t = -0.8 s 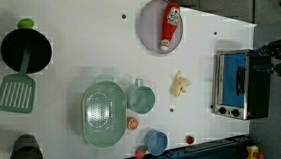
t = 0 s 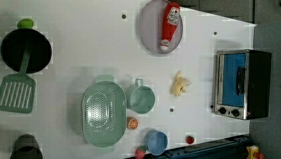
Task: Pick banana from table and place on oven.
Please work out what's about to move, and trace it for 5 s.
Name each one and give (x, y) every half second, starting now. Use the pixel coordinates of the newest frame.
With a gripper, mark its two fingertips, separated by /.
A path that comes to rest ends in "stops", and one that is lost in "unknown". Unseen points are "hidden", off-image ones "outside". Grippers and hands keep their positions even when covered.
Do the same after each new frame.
plush peeled banana: (180, 85) (180, 85) (180, 85) (180, 85) (180, 83) (186, 82) (220, 85) (266, 86) (273, 85) (266, 89) (265, 98)
black robot gripper: outside outside (184, 78)/(194, 91) (179, 79)/(188, 91) (175, 80)/(183, 89) (182, 80)/(187, 84) (214, 82)/(219, 86) (247, 82)/(252, 87) outside outside outside

